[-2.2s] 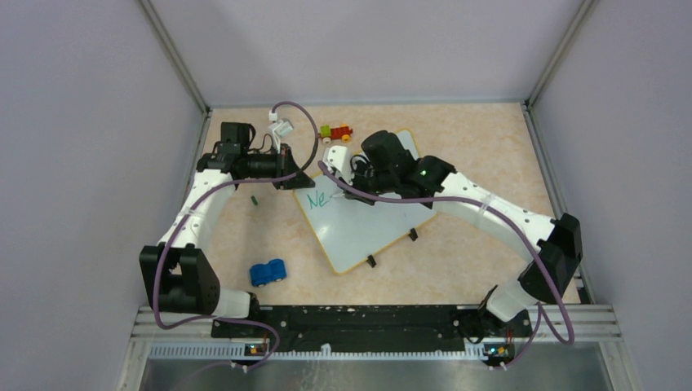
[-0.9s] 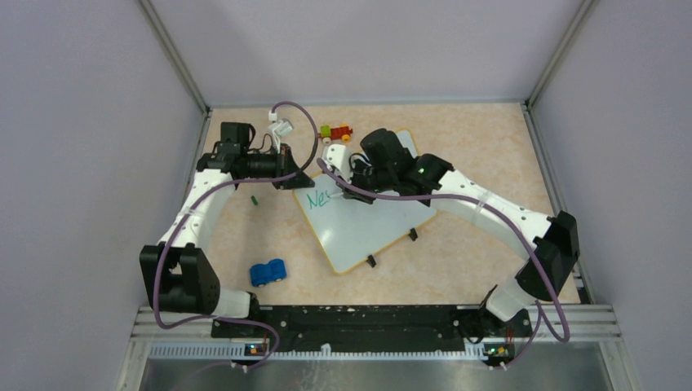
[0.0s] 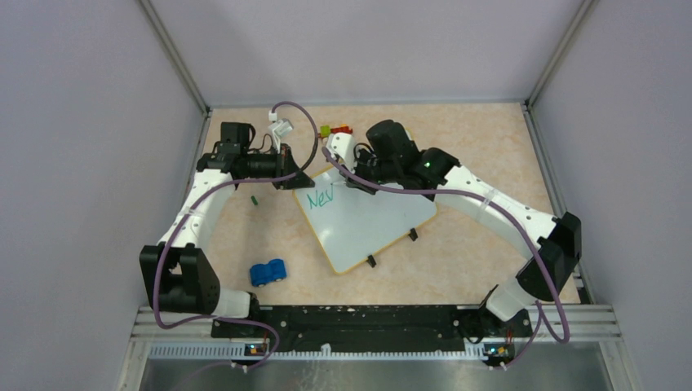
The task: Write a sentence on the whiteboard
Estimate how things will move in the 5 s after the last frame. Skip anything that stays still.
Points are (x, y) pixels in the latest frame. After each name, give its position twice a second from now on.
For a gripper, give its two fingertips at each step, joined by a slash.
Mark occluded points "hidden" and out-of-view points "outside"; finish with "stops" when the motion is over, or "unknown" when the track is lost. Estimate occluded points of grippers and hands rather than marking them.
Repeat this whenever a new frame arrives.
white marker with green tip: (353, 181) (357, 191) (359, 182) (360, 183) (366, 189) (372, 182) (369, 180) (368, 178) (368, 175) (369, 175) (371, 184)
robot's right gripper: (348, 182)/(348, 181) (353, 194)/(353, 193) (354, 183)/(355, 182) (352, 188)/(352, 188) (364, 188)/(364, 187) (369, 182)/(370, 182) (365, 180)/(365, 179) (363, 182)/(363, 182) (365, 173)/(365, 172) (365, 173)/(365, 172) (369, 187)/(369, 186)

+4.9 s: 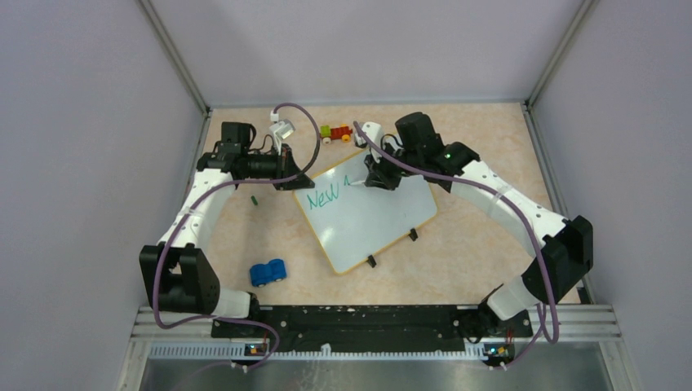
robot's right gripper: (367, 181)/(367, 180) (365, 197)/(365, 196) (359, 184)/(359, 183) (361, 174)/(362, 173) (363, 172)/(363, 172) (370, 171)/(371, 170) (371, 175)/(372, 174) (369, 178)/(369, 177) (368, 179)/(369, 179) (371, 182)/(372, 181) (374, 176)/(374, 175)

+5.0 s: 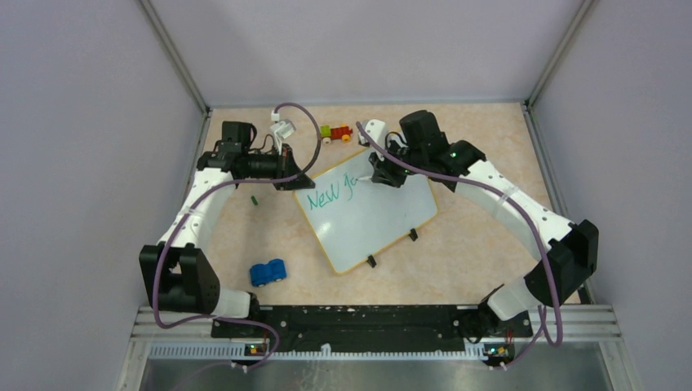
white marker with green tip: (377, 177) (375, 173) (377, 173) (382, 170) (381, 171) (384, 180) (385, 164) (386, 170) (387, 186) (376, 183) (394, 168)
robot's right gripper: (374, 177)/(374, 176) (371, 174)/(371, 173) (373, 174)/(373, 173) (376, 170)/(377, 170) (377, 170)/(377, 170) (380, 181)/(380, 180) (381, 163)/(381, 162) (381, 168)/(382, 167) (383, 185)/(384, 185) (372, 183)/(373, 182) (392, 168)/(392, 167)

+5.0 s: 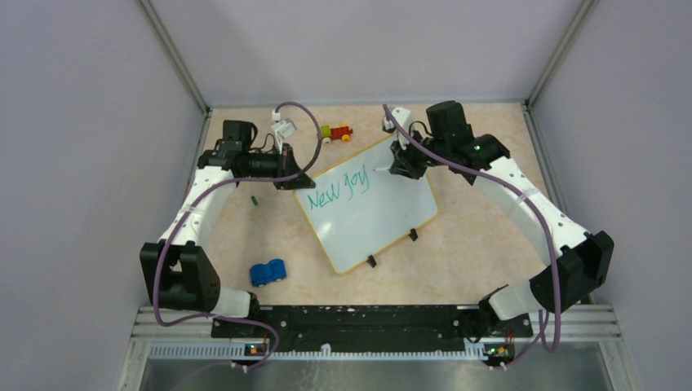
white marker with green tip: (395, 168) (392, 165) (389, 166) (389, 175) (394, 175) (397, 180) (391, 186) (398, 178) (401, 170) (398, 164) (412, 157)
robot's right gripper: (392, 168)/(392, 168) (390, 165)/(390, 165) (387, 165)/(387, 165) (384, 172)/(384, 171) (390, 173)/(390, 173) (393, 180)/(393, 179) (385, 186)/(386, 185) (395, 182)/(395, 181) (398, 171)/(399, 170) (395, 163)/(395, 162) (404, 158)/(405, 158)

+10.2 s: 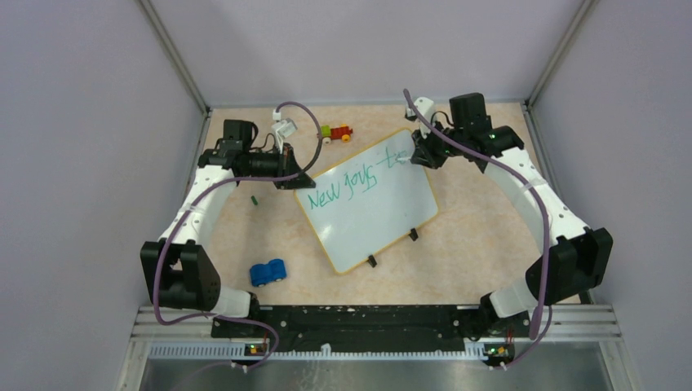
white marker with green tip: (416, 159) (397, 200) (374, 225) (371, 216) (371, 215) (369, 216) (374, 228) (372, 231) (368, 230) (370, 226) (375, 223)
robot's right gripper: (412, 159)/(412, 158) (391, 207)/(391, 206) (370, 225)/(370, 224) (369, 215)/(369, 214) (367, 215)/(367, 214) (363, 217)/(364, 216) (370, 229)/(370, 228) (371, 240)/(371, 239) (363, 231)/(363, 230) (368, 226)/(368, 226) (373, 221)/(373, 220)

